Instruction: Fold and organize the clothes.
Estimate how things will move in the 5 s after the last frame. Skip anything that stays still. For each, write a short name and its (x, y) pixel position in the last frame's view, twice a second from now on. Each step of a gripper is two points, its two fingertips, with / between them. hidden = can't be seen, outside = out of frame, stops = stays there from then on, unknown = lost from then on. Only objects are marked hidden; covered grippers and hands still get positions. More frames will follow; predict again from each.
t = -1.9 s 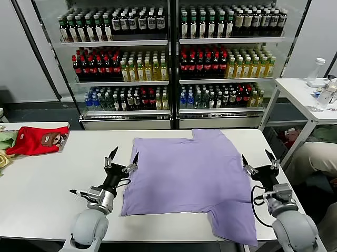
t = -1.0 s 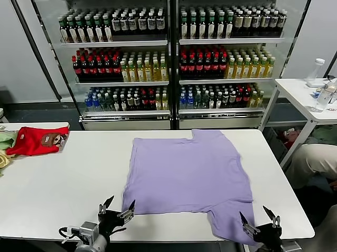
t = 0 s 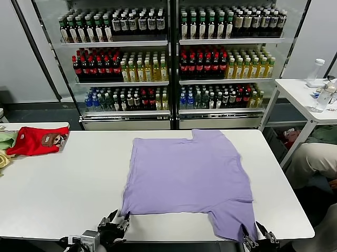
purple t-shirt: (192, 180) (189, 182) (186, 185) (184, 185) (182, 178) (182, 176) (181, 175) (181, 175) (181, 175) (180, 176) (178, 181)
robot's left gripper: (119, 212)/(128, 213) (121, 212)/(122, 213) (108, 220)/(110, 220) (108, 202)/(110, 203) (118, 185)/(120, 185) (120, 178)/(121, 178) (113, 178)/(122, 179) (107, 192)/(126, 192) (111, 197)/(124, 198) (118, 200)/(120, 200) (107, 207)/(108, 208)
robot's right gripper: (254, 228)/(246, 230) (248, 227)/(247, 227) (250, 226)/(248, 226) (248, 202)/(246, 203) (244, 188)/(242, 189) (237, 182)/(235, 183) (244, 181)/(230, 183) (252, 194)/(230, 196) (245, 201)/(232, 202) (238, 203)/(236, 203) (238, 211)/(237, 211)

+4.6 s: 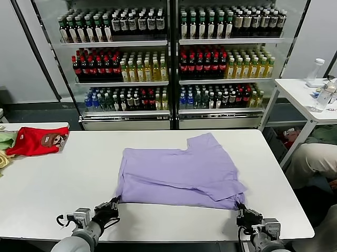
purple t-shirt: (180, 176) (177, 183) (174, 189) (173, 191) (173, 191) (173, 191) (173, 191) (172, 191) (171, 190) (170, 191) (168, 195)
robot's left gripper: (117, 201)/(118, 201) (104, 210)/(106, 210) (92, 200)/(102, 201) (92, 175)/(113, 177) (100, 161)/(117, 163) (101, 159)/(117, 161) (101, 158)/(117, 160) (105, 160)/(115, 162) (113, 159)/(114, 159) (109, 158)/(110, 158) (107, 168)/(108, 168)
robot's right gripper: (238, 204)/(236, 204) (237, 213)/(236, 213) (243, 197)/(232, 200) (238, 159)/(218, 161) (217, 138)/(199, 139) (213, 139)/(196, 140) (212, 141)/(196, 141) (206, 143)/(198, 143) (204, 139)/(202, 139) (211, 143)/(209, 143) (216, 161)/(214, 161)

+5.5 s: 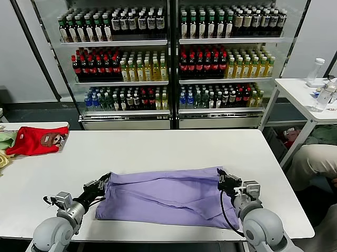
purple t-shirt: (168, 198) (167, 198) (167, 199) (167, 199) (167, 200) (167, 200) (167, 200) (139, 197) (110, 194) (128, 194) (136, 193)
robot's left gripper: (109, 174)/(110, 174) (106, 173)/(107, 173) (105, 180)/(106, 180) (96, 180)/(104, 181) (94, 188)/(113, 187) (98, 192)/(114, 190) (108, 192)/(113, 192) (92, 184)/(93, 184) (49, 175)/(51, 174) (111, 171)/(113, 170) (141, 169)/(142, 169)
robot's right gripper: (219, 171)/(217, 171) (221, 175)/(220, 175) (221, 181)/(219, 181) (231, 182)/(220, 183) (242, 184)/(219, 186) (242, 186)/(218, 189) (240, 188)/(217, 191) (240, 188)/(217, 191) (242, 187)/(218, 190) (245, 187)/(221, 190) (244, 188)/(220, 191)

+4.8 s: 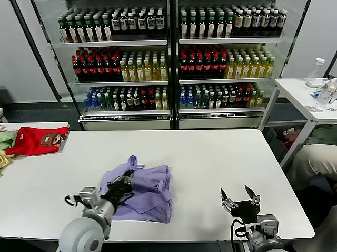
purple t-shirt: (135, 193) (139, 193) (139, 193) (139, 194) (139, 195) (139, 195) (129, 194) (102, 191) (72, 185) (129, 190) (144, 198)
robot's left gripper: (134, 170)/(135, 170) (147, 168)/(149, 168) (156, 167)/(164, 167) (109, 175)/(129, 174) (97, 189)/(117, 187) (106, 193)/(116, 191) (109, 193)/(111, 193) (57, 175)/(59, 175) (52, 159)/(53, 159) (145, 175)/(148, 175) (156, 163)/(171, 167)
robot's right gripper: (244, 188)/(220, 191) (244, 189)/(220, 192) (242, 188)/(218, 191) (238, 184)/(215, 188) (240, 183)/(217, 186) (240, 183)/(217, 186) (239, 183)/(216, 187) (240, 182)/(217, 186) (243, 182)/(220, 185) stops

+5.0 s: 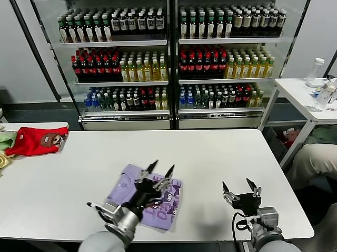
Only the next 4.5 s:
purple t-shirt: (144, 198) (144, 198) (144, 198) (144, 198) (154, 194) (174, 188) (182, 185) stops
robot's left gripper: (156, 163)/(171, 167) (103, 151)/(128, 157) (89, 151)/(115, 157) (86, 152)/(111, 157) (83, 152)/(108, 156) (83, 153)/(108, 157) (85, 154)/(110, 158) (89, 153)/(113, 158) (94, 151)/(117, 156) (90, 149)/(113, 154)
robot's right gripper: (245, 180)/(222, 184) (206, 188)/(185, 192) (185, 200)/(166, 204) (176, 203)/(165, 205) (180, 189)/(178, 189) (203, 172)/(202, 172) (221, 167)/(212, 169) (245, 153)/(224, 158) (261, 144)/(239, 149) (268, 140)/(245, 146)

